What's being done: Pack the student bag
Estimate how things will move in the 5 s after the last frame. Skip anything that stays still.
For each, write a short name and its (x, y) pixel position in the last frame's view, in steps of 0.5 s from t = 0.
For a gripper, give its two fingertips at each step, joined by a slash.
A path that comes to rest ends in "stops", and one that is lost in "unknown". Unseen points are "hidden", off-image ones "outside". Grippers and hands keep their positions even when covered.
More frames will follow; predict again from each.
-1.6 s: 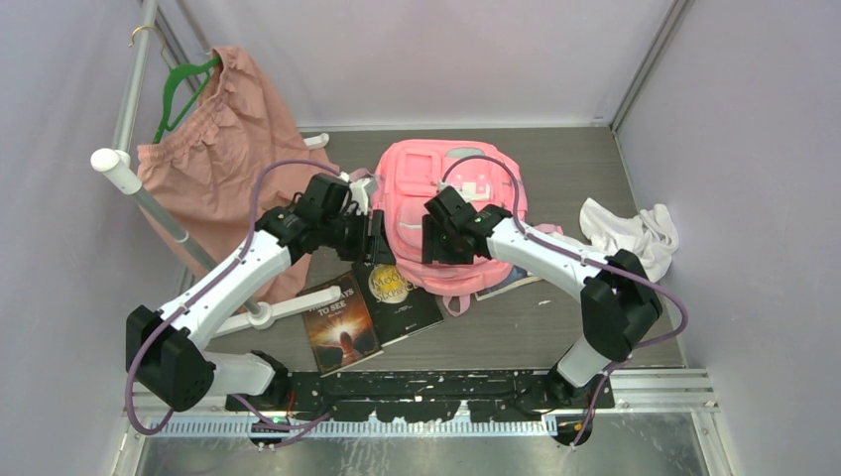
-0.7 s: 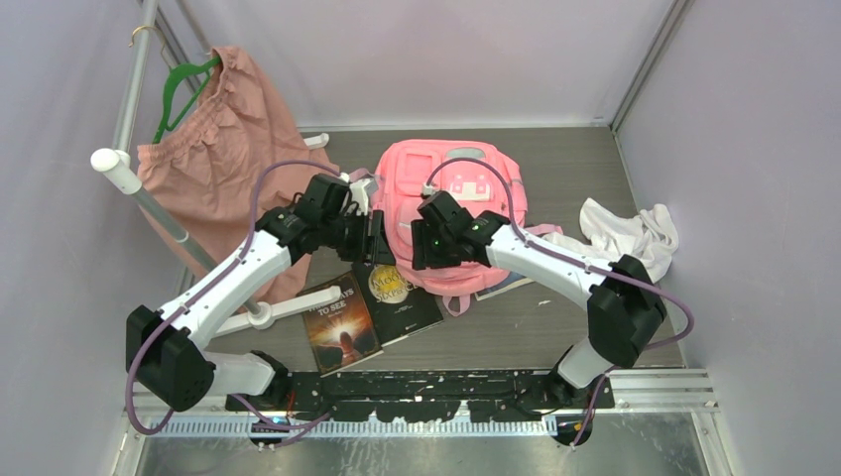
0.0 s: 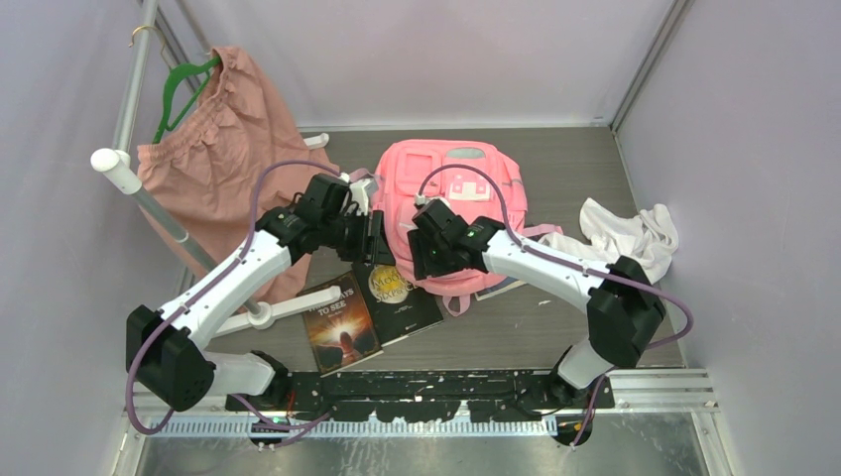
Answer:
robot's right gripper: (417, 274)/(438, 269) (428, 272)/(428, 272) (420, 267)/(436, 263) (421, 275)/(433, 272) (429, 267)/(430, 267) (432, 265)/(433, 265) (424, 274)/(434, 272) (429, 269)/(430, 269) (429, 259)/(430, 259) (426, 267)/(432, 266) (421, 272)/(436, 269)

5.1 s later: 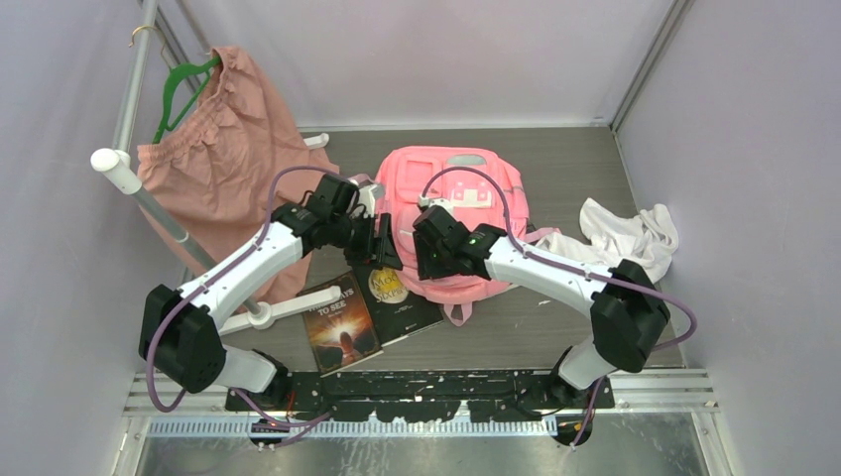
robot's right gripper: (421, 272)/(435, 269) (426, 271)/(426, 271) (414, 273)/(437, 268) (426, 274)/(427, 273) (423, 270)/(437, 267) (428, 275)/(432, 274) (433, 266)/(433, 266) (436, 257)/(437, 257) (435, 258)/(435, 258) (436, 257)/(436, 257) (435, 243)/(435, 243)

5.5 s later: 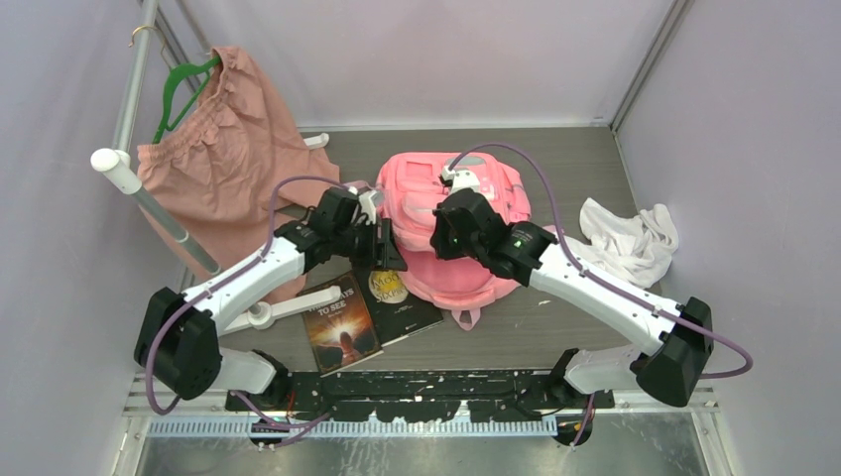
pink backpack: (455, 230) (458, 227) (461, 222) (461, 221) (461, 221) (461, 221) (460, 225) (458, 232) (454, 242) (458, 232) (474, 204)
robot's left gripper: (389, 268)/(406, 267) (402, 260)/(418, 259) (409, 253)/(425, 251) (400, 247)/(417, 246) (363, 247)/(381, 247) (356, 264)/(374, 264) (356, 270)/(373, 270) (358, 276)/(376, 276) (360, 272)/(380, 272) (327, 302)/(352, 299) (309, 324)/(339, 314)
robot's right gripper: (433, 240)/(433, 240) (436, 237)/(436, 237) (444, 248)/(477, 240) (448, 285)/(473, 265) (449, 287)/(464, 266) (448, 281)/(459, 269) (451, 273)/(454, 270) (447, 259)/(448, 259) (429, 229)/(430, 228) (445, 216)/(446, 216) (441, 227)/(480, 223)

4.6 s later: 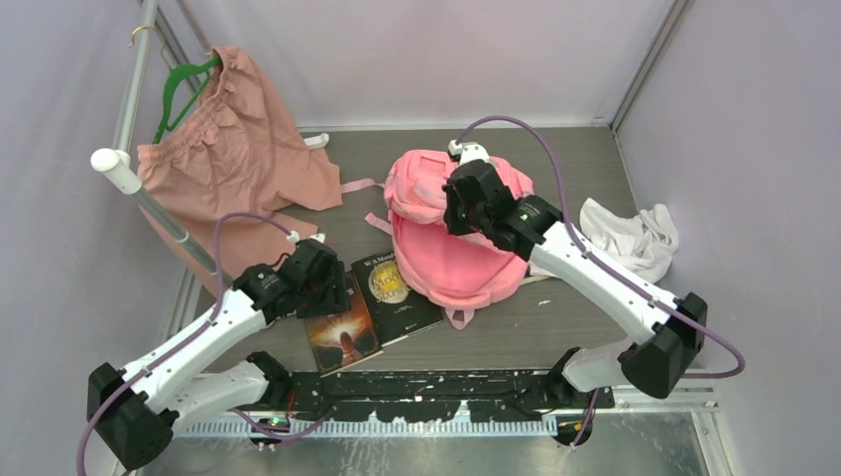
pink backpack: (459, 229) (476, 201) (476, 200) stops
brown Three Days to See book: (339, 323) (339, 323) (341, 320) (349, 310) (353, 305) (352, 306) (349, 310) (348, 311) (355, 317) (374, 327) (394, 337)
black book with gold emblem: (397, 296) (397, 296) (400, 293) (407, 283) stops
robot's left gripper: (323, 310)/(349, 305) (304, 329)/(333, 315) (310, 346)/(335, 332) (336, 335)/(360, 324) (334, 326)/(359, 316) (325, 329)/(351, 318) (326, 334)/(350, 323) (326, 335)/(350, 324) (327, 333)/(351, 323) (327, 329)/(351, 319) (329, 325)/(354, 317)
robot's right gripper: (450, 216)/(450, 216) (424, 229)/(461, 227) (368, 297)/(395, 294) (367, 296)/(393, 294) (368, 296)/(397, 292) (369, 295)/(396, 290) (364, 310)/(385, 305) (380, 306)/(380, 306) (380, 310)/(381, 310) (405, 324)/(406, 324) (424, 327)/(425, 327)

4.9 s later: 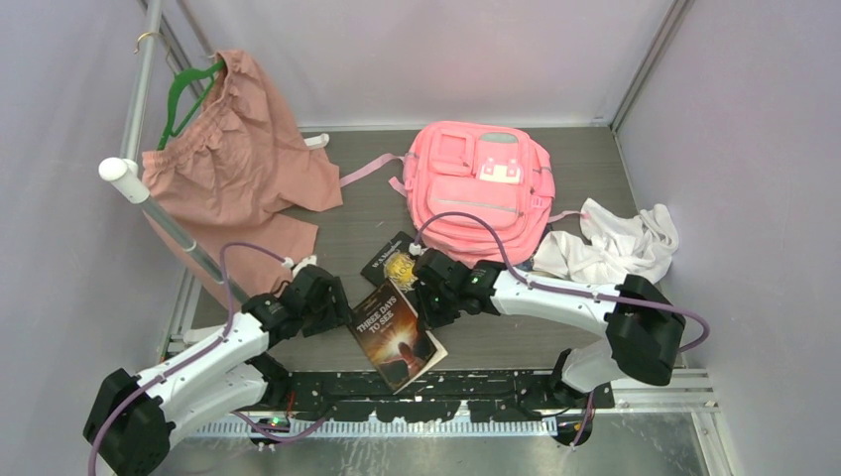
brown Three Days to See book: (393, 337) (399, 338) (394, 338) (391, 338) (388, 338) (398, 293) (409, 269) (399, 269) (392, 261) (389, 240) (407, 201)
black book with gold emblem: (413, 281) (413, 283) (413, 283) (413, 283) (414, 283) (412, 272) (416, 269) (404, 296) stops
robot's left gripper: (327, 324)/(352, 315) (349, 327)/(370, 320) (351, 336)/(371, 330) (353, 339)/(373, 333) (356, 337)/(375, 331) (352, 294)/(374, 290) (364, 301)/(389, 293) (377, 296)/(395, 286) (378, 286)/(380, 285) (380, 255)/(382, 254) (402, 211)/(404, 209)
robot's right gripper: (421, 327)/(422, 326) (422, 330)/(451, 322) (410, 336)/(435, 336) (407, 342)/(423, 344) (408, 346)/(411, 347) (422, 290)/(426, 291) (424, 277)/(427, 278) (416, 279)/(419, 280) (417, 284)/(437, 288) (433, 253)/(447, 270) (438, 237)/(438, 261)

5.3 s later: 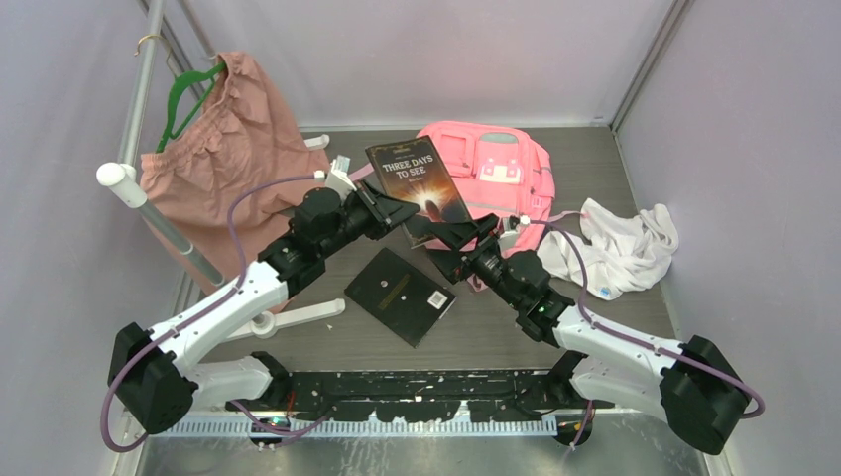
pink backpack: (478, 195) (478, 195) (478, 195) (478, 195) (478, 195) (478, 195) (478, 195) (478, 195) (478, 196) (476, 203) (473, 212)
brown Three Days to See book: (419, 191) (418, 188) (419, 189) (459, 208) (566, 233) (604, 249) (605, 251) (602, 252) (542, 260) (463, 271) (439, 259)
robot's left gripper: (414, 206)/(415, 205) (413, 206)/(415, 204) (415, 207)/(416, 205) (421, 222)/(429, 215) (430, 238)/(454, 255) (436, 242)/(447, 268) (441, 228)/(451, 250) (440, 227)/(452, 251) (447, 230)/(448, 231) (446, 191)/(447, 192) (449, 187)/(450, 188)
robot's right gripper: (429, 224)/(428, 248) (446, 208)/(442, 225) (451, 211)/(450, 221) (467, 223)/(467, 225) (590, 252)/(591, 255) (617, 273)/(619, 275) (619, 274)/(621, 276) (615, 274)/(617, 276) (584, 271)/(587, 273) (490, 282)/(493, 283) (460, 271)/(461, 273)

